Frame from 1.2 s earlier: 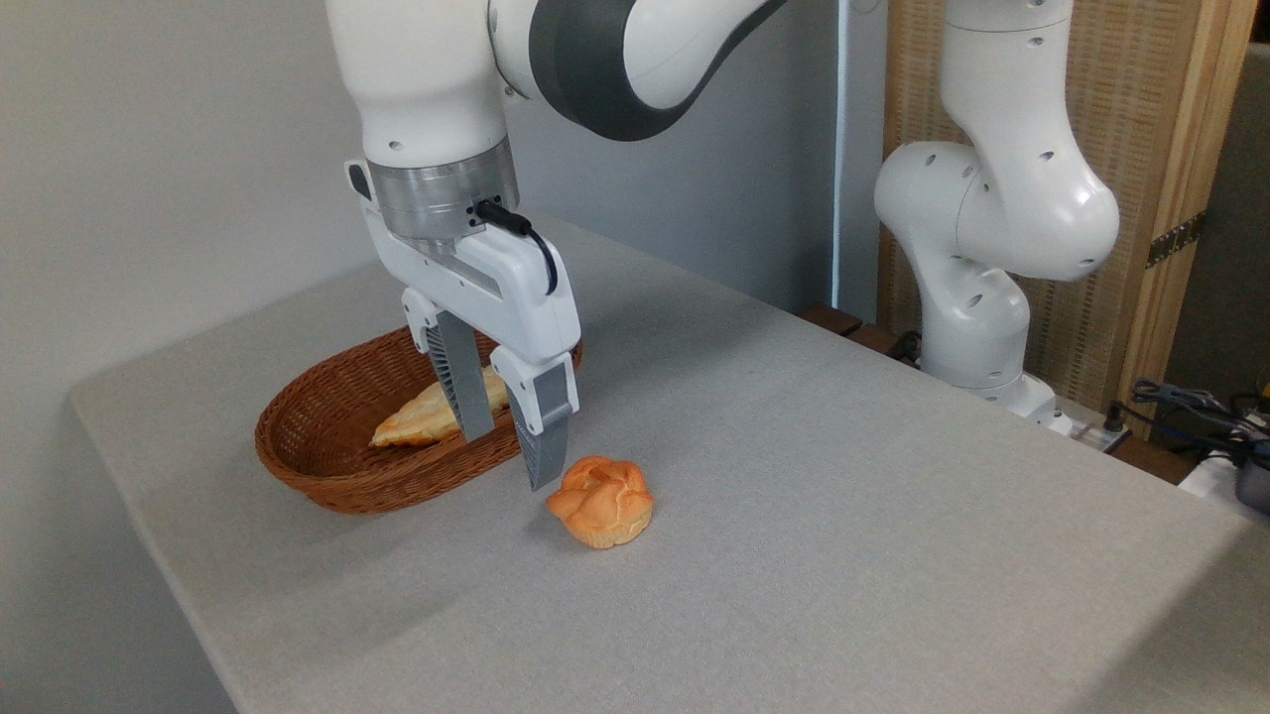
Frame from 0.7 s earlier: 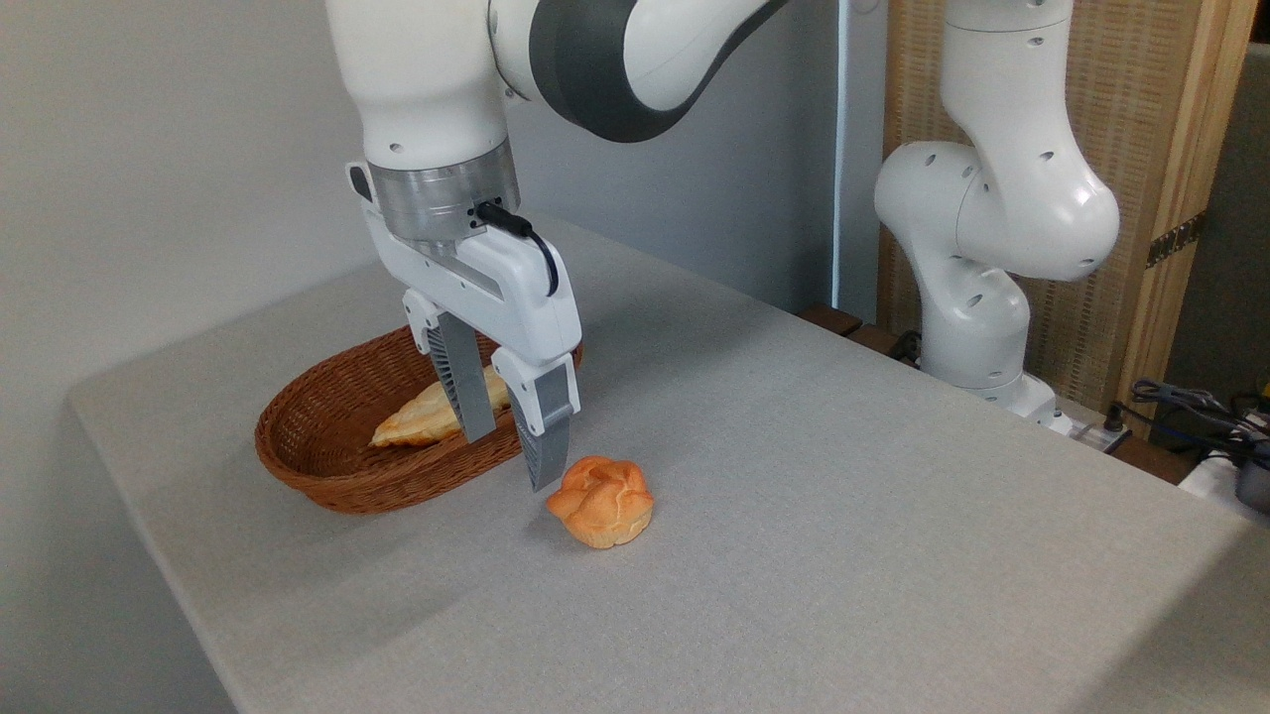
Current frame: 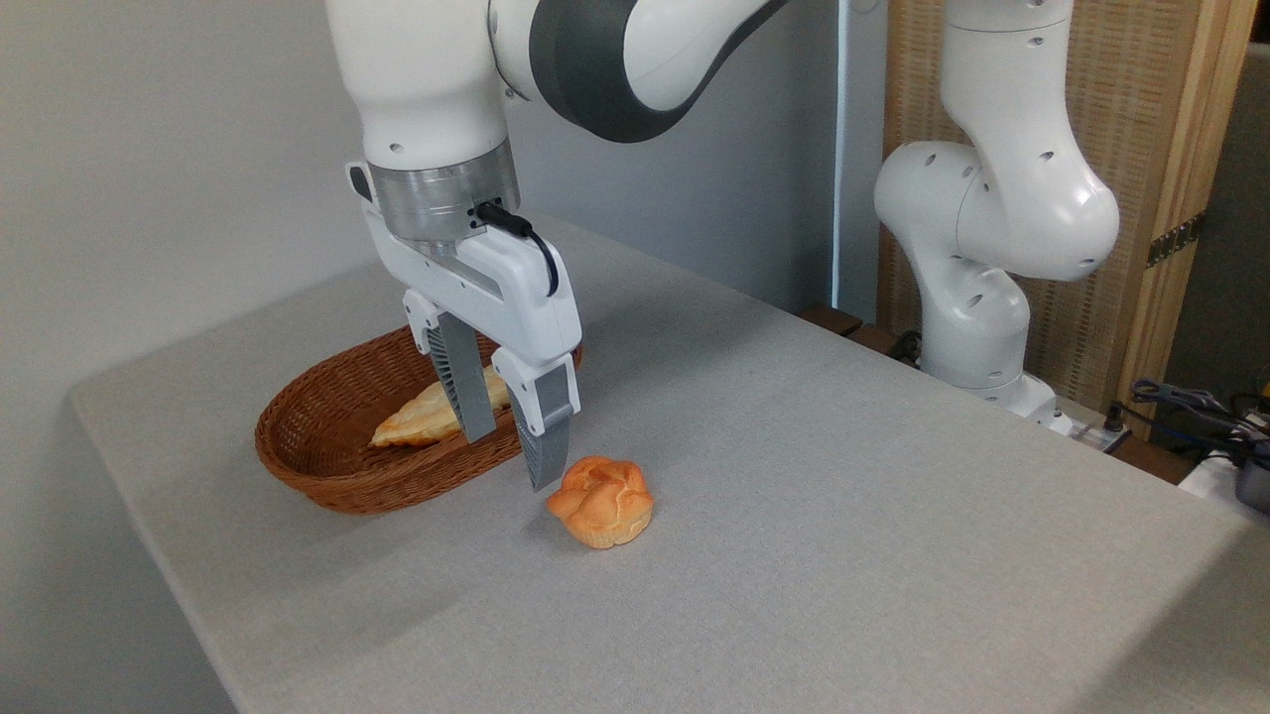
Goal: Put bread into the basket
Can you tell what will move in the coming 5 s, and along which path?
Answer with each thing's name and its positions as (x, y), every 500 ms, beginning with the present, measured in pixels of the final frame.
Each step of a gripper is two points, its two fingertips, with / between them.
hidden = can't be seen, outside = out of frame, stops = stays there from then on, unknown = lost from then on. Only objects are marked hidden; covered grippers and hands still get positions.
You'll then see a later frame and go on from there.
round orange bread roll: (601, 502) (601, 502) (601, 502) (601, 502) (597, 496) (583, 472) (584, 473) (575, 472) (529, 444) (476, 402) (418, 385)
robot gripper: (478, 434)/(544, 484) (497, 441)/(562, 490) (523, 449)/(587, 499) (550, 458)/(613, 508) (579, 474)/(631, 516) (574, 476)/(621, 518) (577, 478)/(617, 513) (569, 477)/(599, 501) (519, 446)/(548, 470) (468, 399)/(494, 422) (431, 360)/(457, 388)

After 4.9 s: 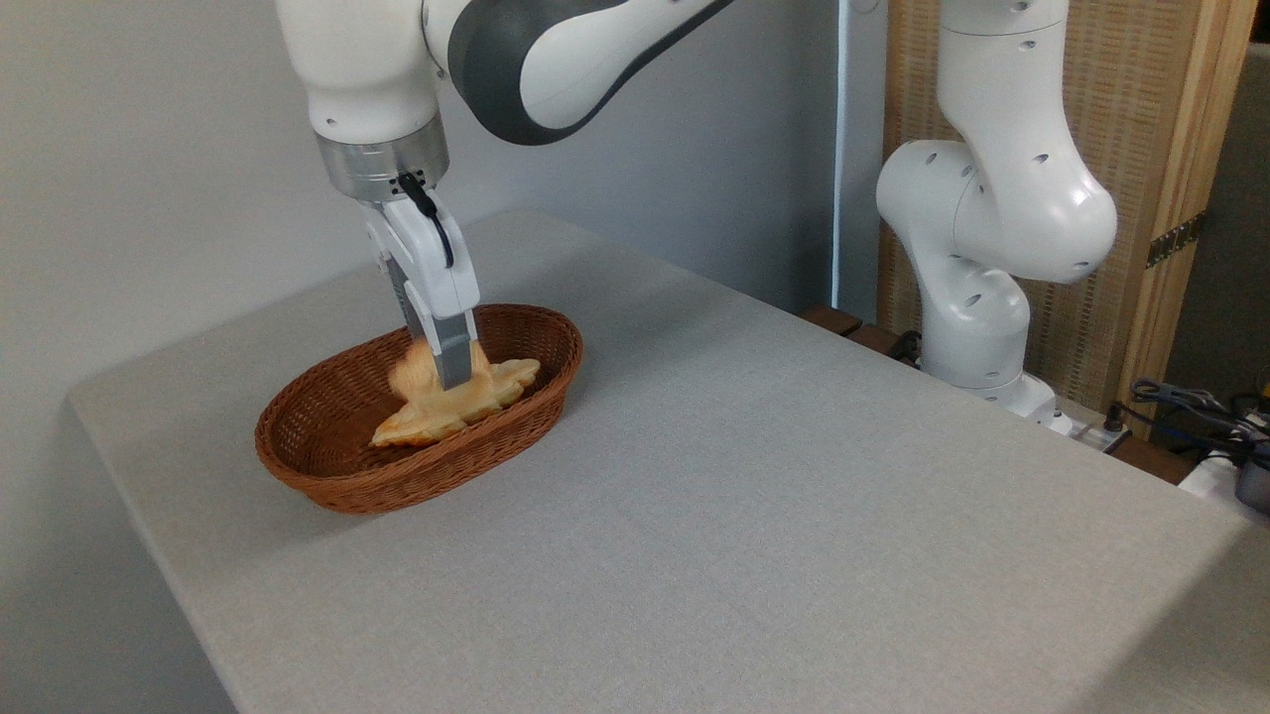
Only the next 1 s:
round orange bread roll: (439, 371) (337, 442) (329, 420)
robot gripper: (433, 363)/(456, 387) (425, 349)/(458, 393) (454, 409)/(512, 460)

